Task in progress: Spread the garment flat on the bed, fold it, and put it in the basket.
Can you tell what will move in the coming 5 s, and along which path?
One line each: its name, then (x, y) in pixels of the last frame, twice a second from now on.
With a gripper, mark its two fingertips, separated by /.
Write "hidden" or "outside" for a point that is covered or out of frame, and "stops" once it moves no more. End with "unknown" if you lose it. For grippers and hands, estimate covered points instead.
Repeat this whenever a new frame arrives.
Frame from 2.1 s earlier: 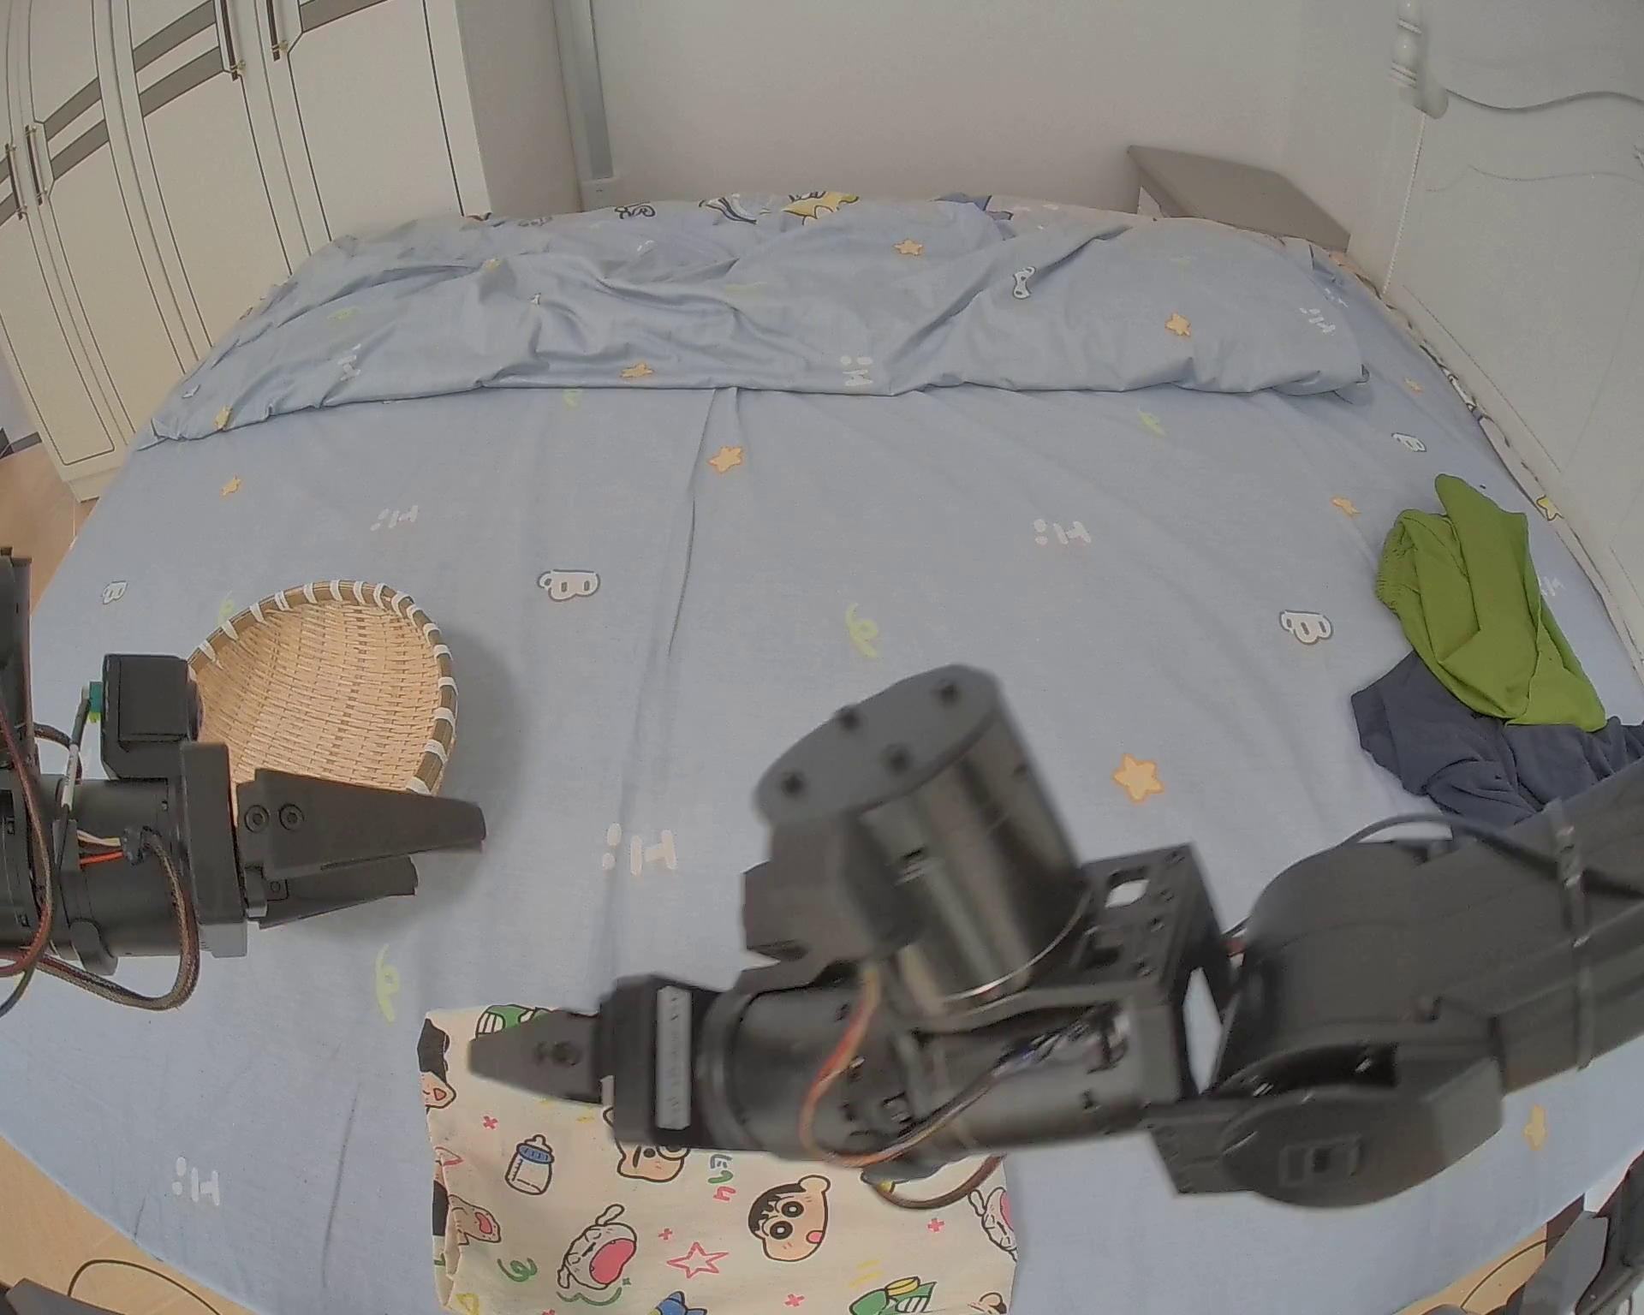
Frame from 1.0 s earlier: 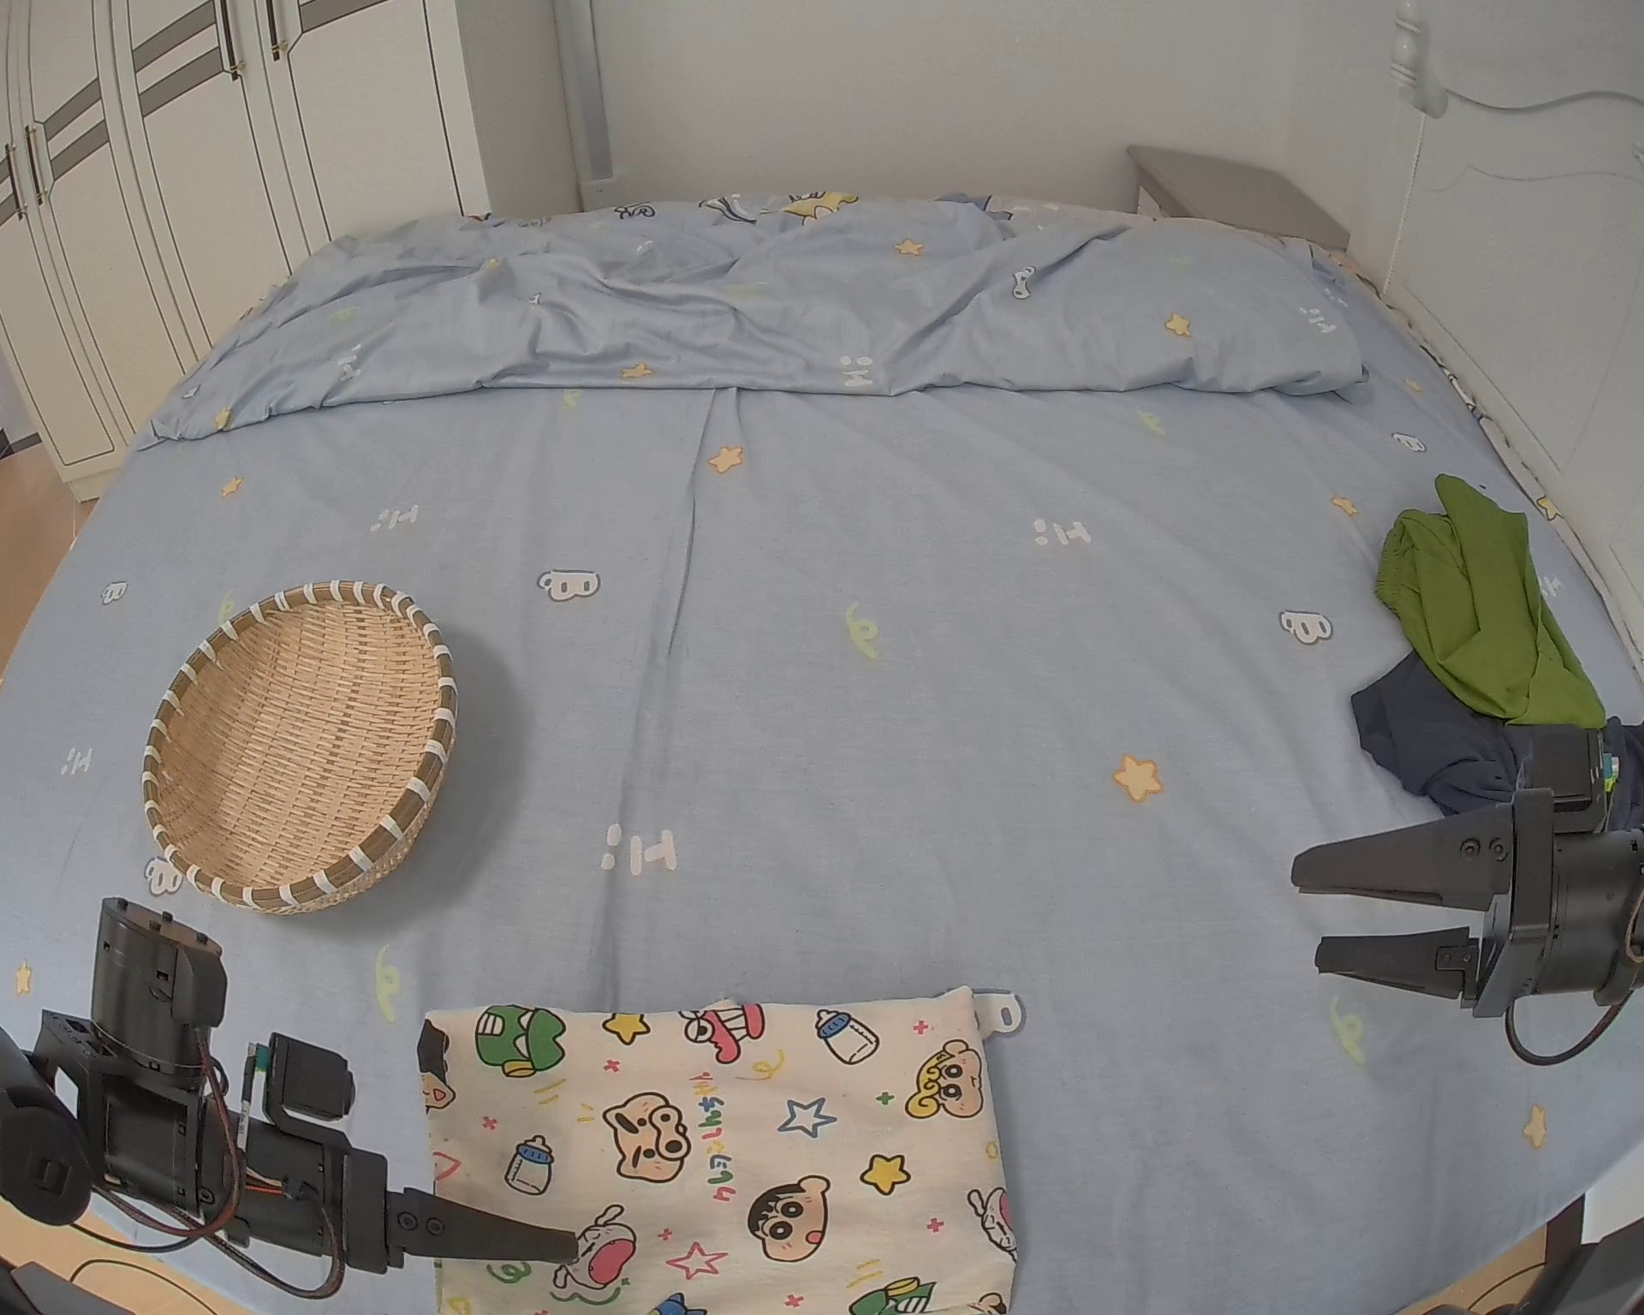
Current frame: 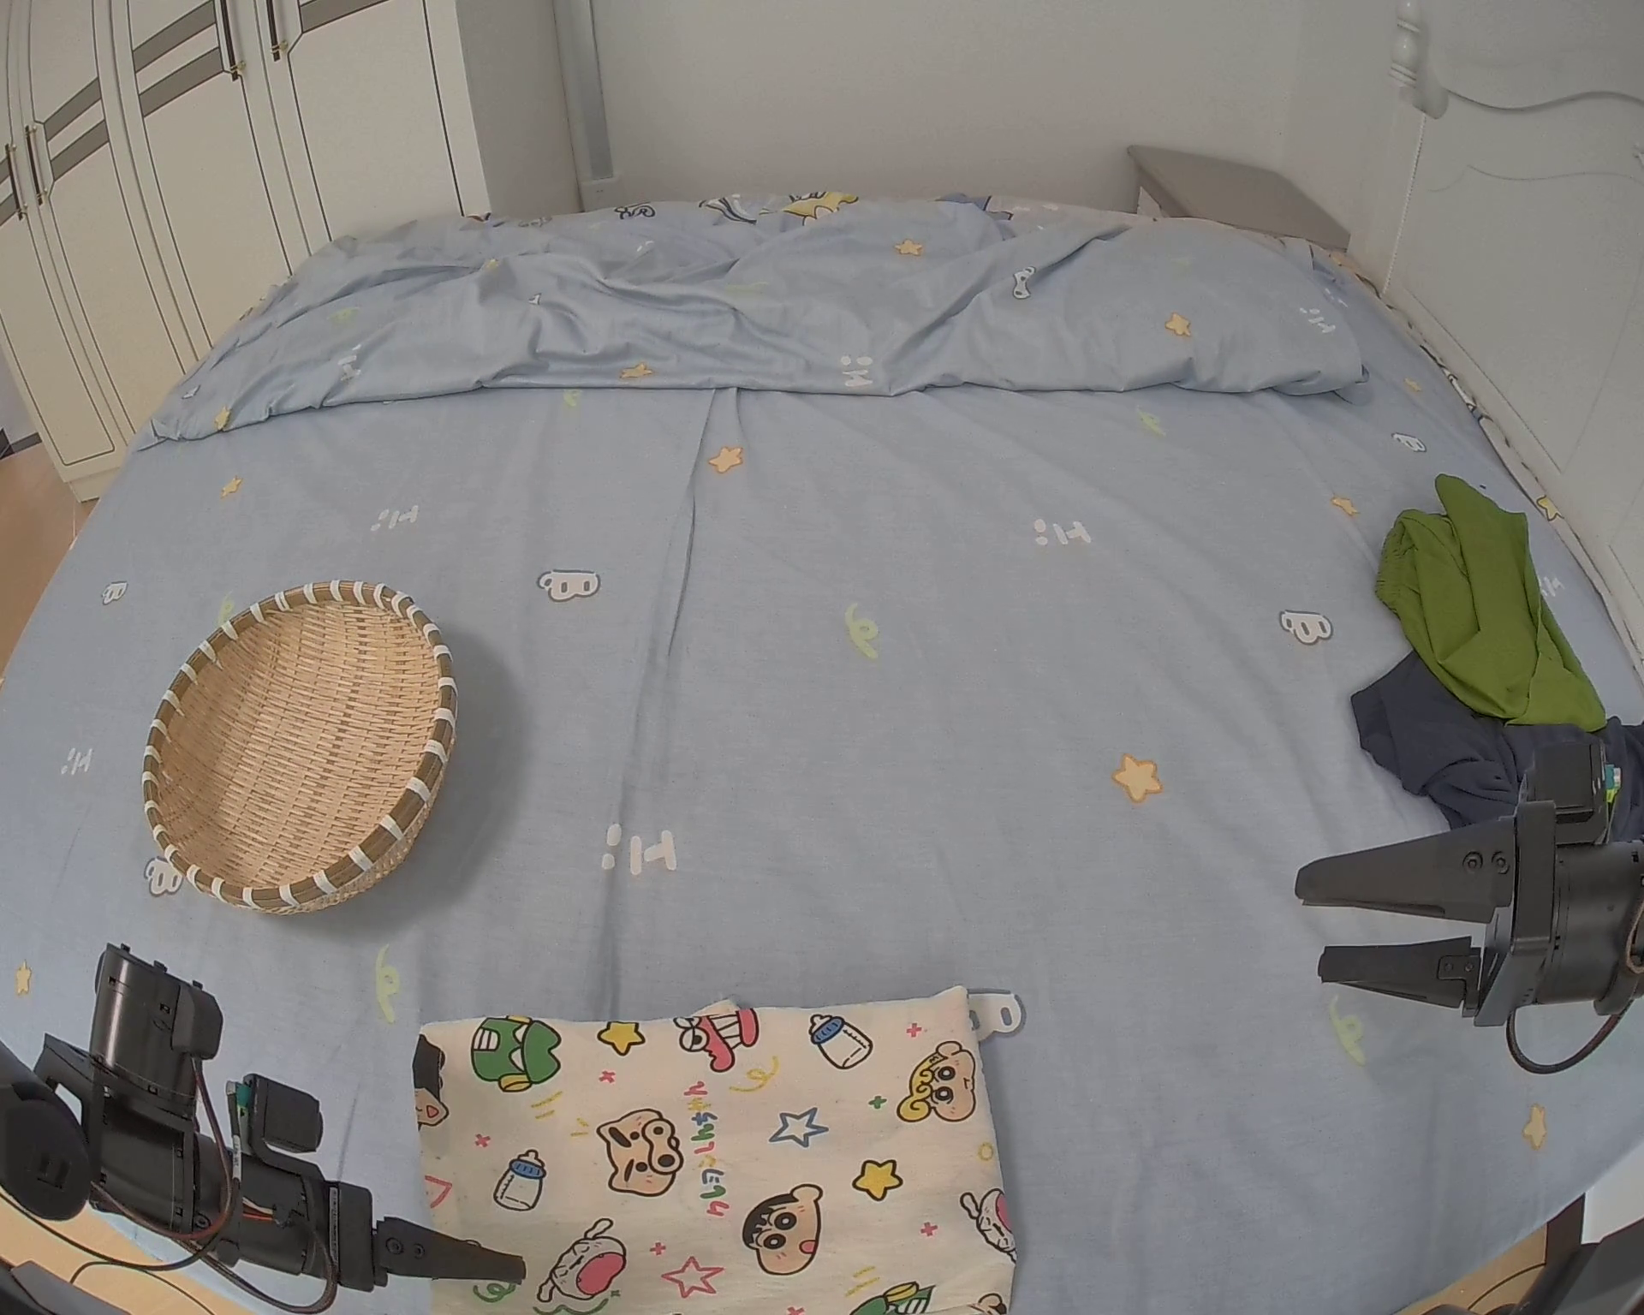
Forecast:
cream cartoon-print garment: (714, 1179) (714, 1179) (714, 1179) (714, 1179) (717, 1179) (713, 1174) (710, 1152) (717, 1131) (714, 1120) (708, 1111) (702, 1137)
robot's left gripper: (430, 1244)/(513, 1258) (419, 1205)/(503, 1206) (475, 1197)/(564, 1193) (505, 1171)/(593, 1164) (582, 1175)/(637, 1170) (605, 1168)/(617, 1167) (590, 1139)/(602, 1138) (593, 1132)/(605, 1131) (587, 1107)/(600, 1105) stops

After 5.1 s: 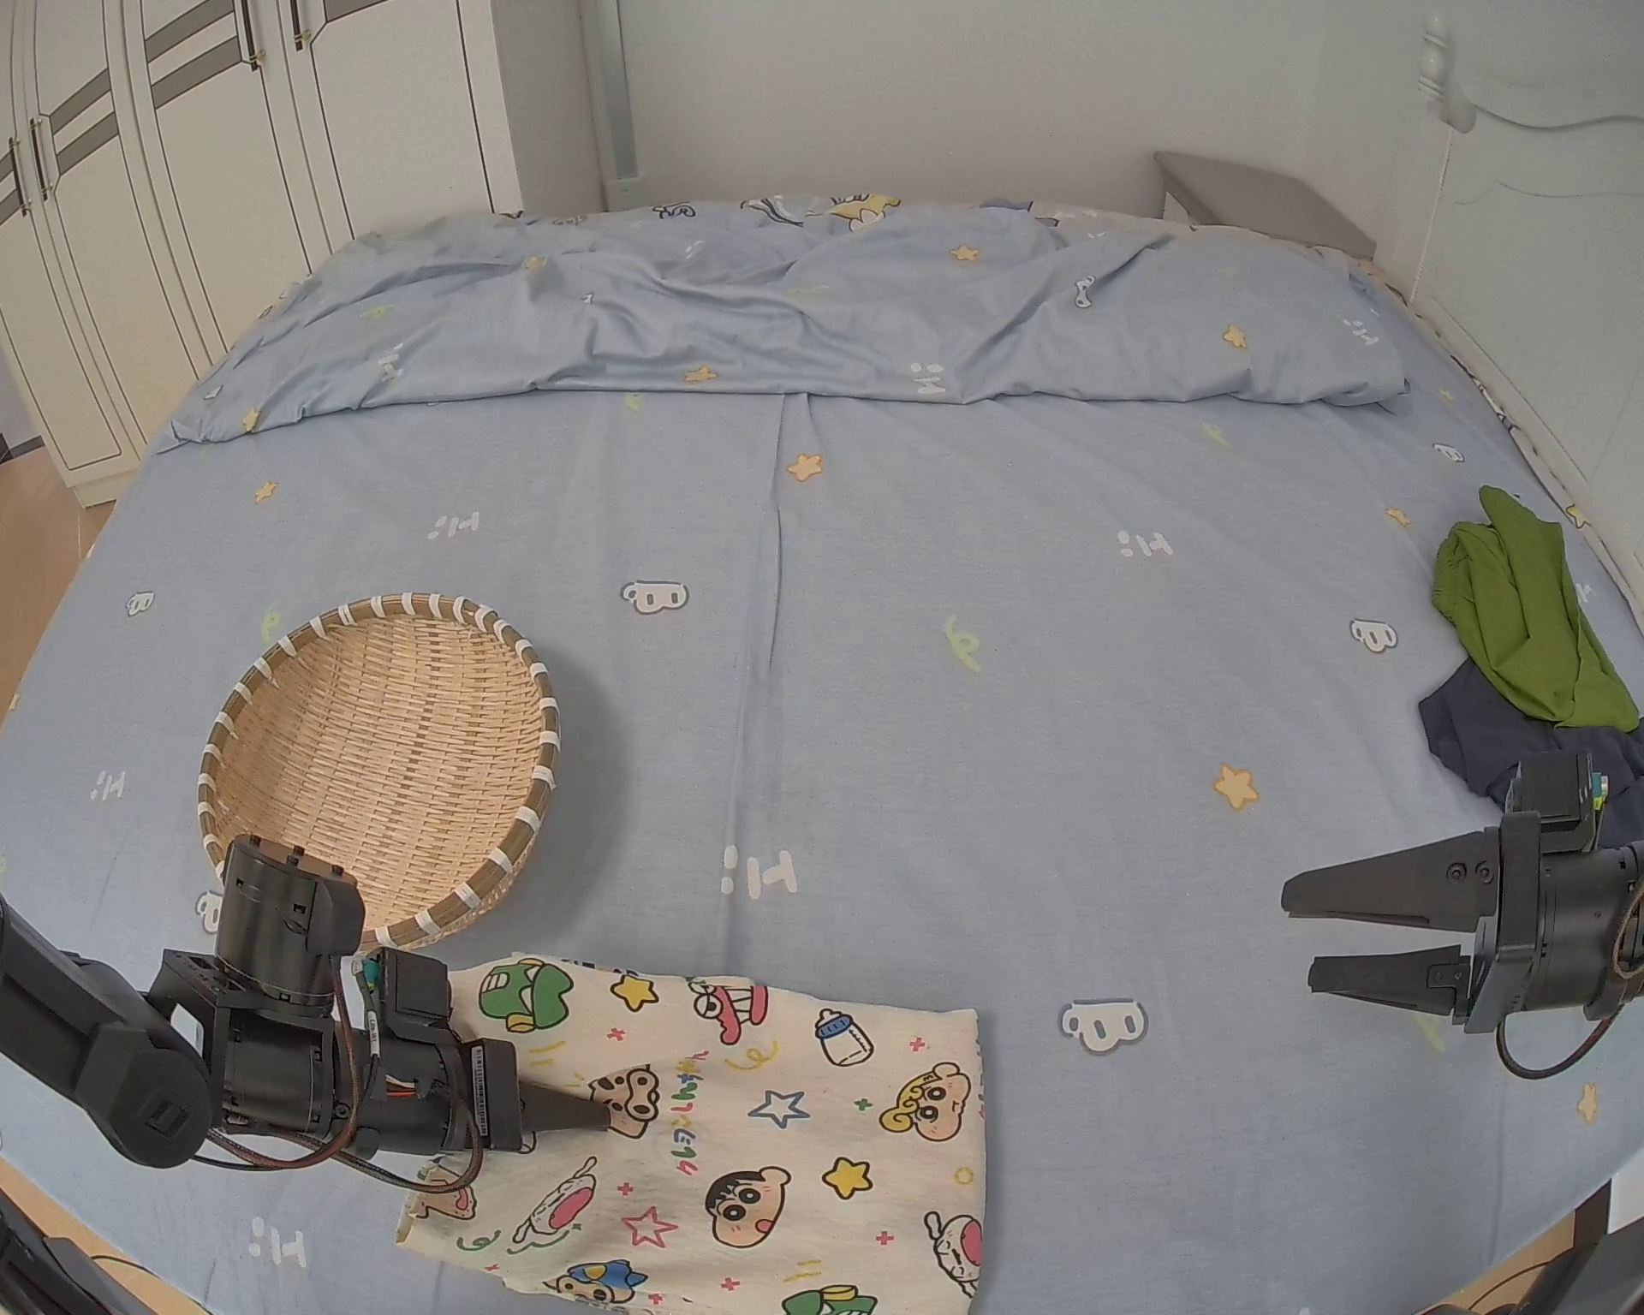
cream cartoon-print garment: (701, 1143) (704, 1140) (754, 1102) (727, 900) (550, 575) (421, 659) (400, 827) stops
robot's left gripper: (585, 1102)/(597, 1100) (584, 1097)/(596, 1095) (690, 1139)/(703, 1143) (707, 881)/(723, 884) (480, 393)/(493, 383) (360, 634)/(370, 629) (302, 840)/(317, 829) (185, 793)/(274, 750) (86, 743)/(195, 736) (53, 580)/(167, 565) outside/(65, 700)
robot's right gripper: (1279, 905)/(1305, 976) (1278, 905)/(1305, 976) (1282, 899)/(1308, 971) (1294, 865)/(1316, 944) (1300, 855)/(1319, 935) (1299, 855)/(1318, 935) (1298, 859)/(1316, 937) (1297, 863)/(1315, 940) (1285, 903)/(1310, 952) (1286, 1033)/(1375, 959) (1405, 1115)/(1496, 1012)

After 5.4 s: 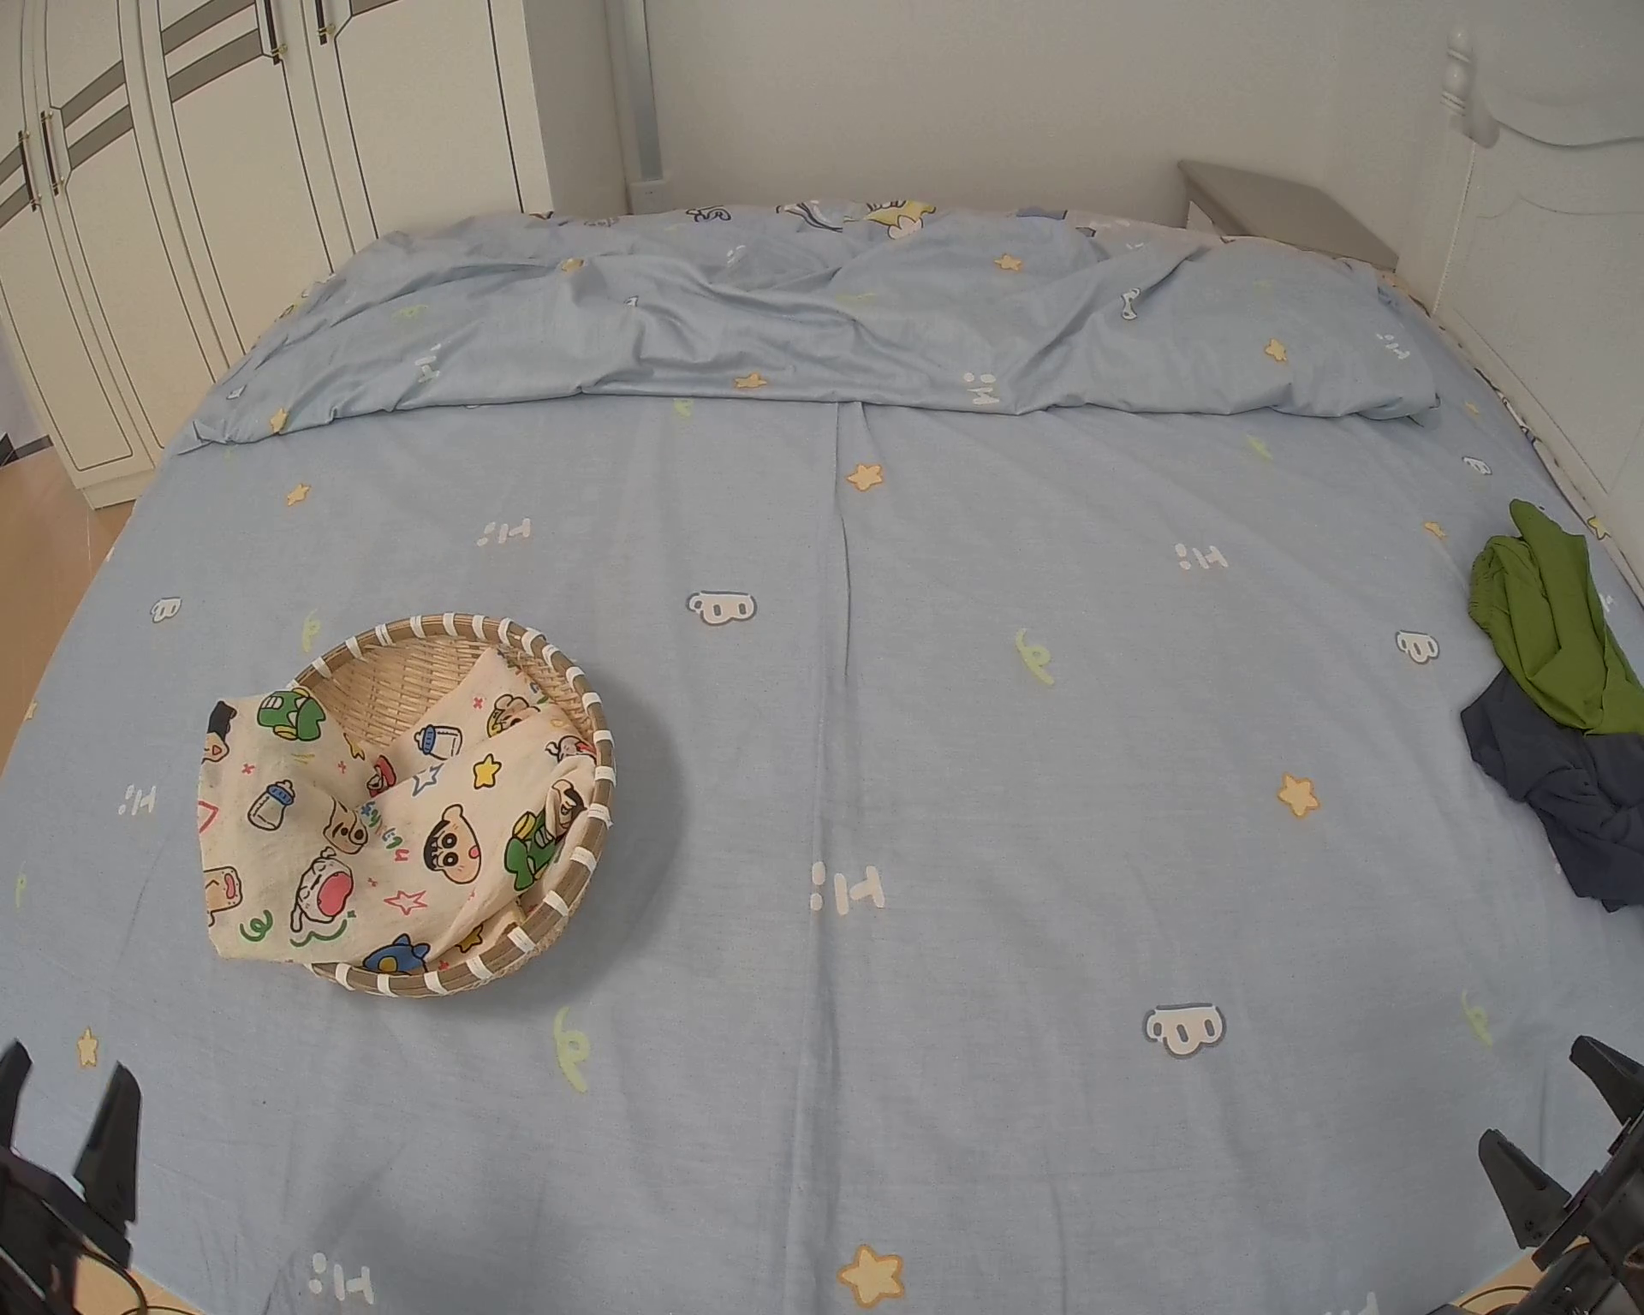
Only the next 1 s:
robot's left gripper: (14, 1030)/(114, 1058) (84, 1099)/(213, 1185) (88, 1107)/(206, 1182)
robot's right gripper: (1475, 1141)/(1565, 1049) (1544, 1100)/(1631, 1041) (1543, 1103)/(1630, 1042)

